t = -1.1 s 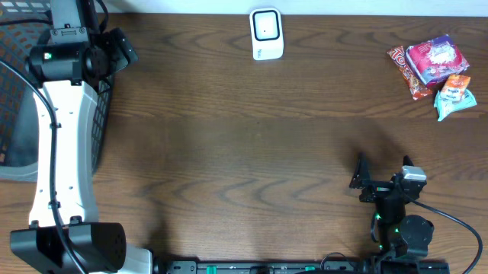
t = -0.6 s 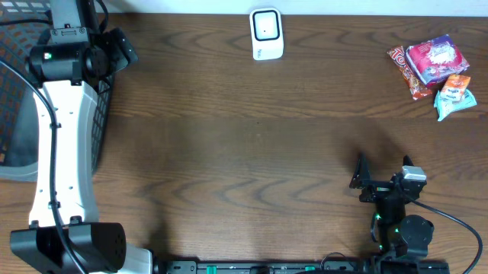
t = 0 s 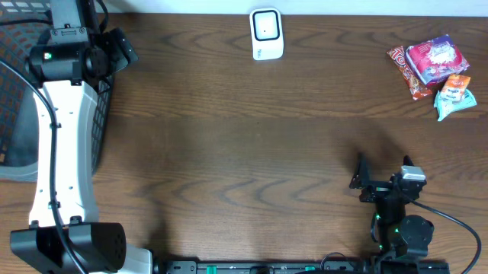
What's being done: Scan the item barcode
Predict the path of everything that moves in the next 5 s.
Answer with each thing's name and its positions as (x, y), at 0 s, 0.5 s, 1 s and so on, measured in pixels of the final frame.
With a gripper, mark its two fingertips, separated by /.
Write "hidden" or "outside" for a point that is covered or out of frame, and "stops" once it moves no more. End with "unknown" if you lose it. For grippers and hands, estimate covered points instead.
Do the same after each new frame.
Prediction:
robot's left gripper: (81, 70)/(121, 50) (81, 70)/(121, 50) (81, 70)/(121, 50) (81, 70)/(121, 50) (81, 70)/(121, 50) (81, 70)/(121, 50) (81, 70)/(121, 50) (81, 70)/(121, 50) (84, 77)/(123, 58) (106, 98)/(146, 83) (105, 153)/(146, 139)

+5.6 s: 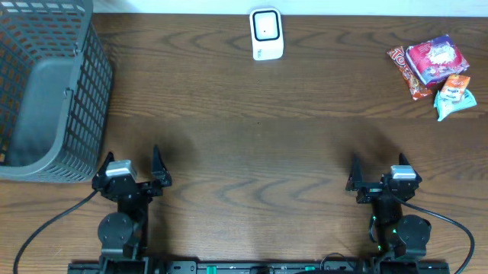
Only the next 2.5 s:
robot's left gripper: (112, 152)/(154, 146) (124, 151)/(166, 152) (122, 157)/(163, 154) stops

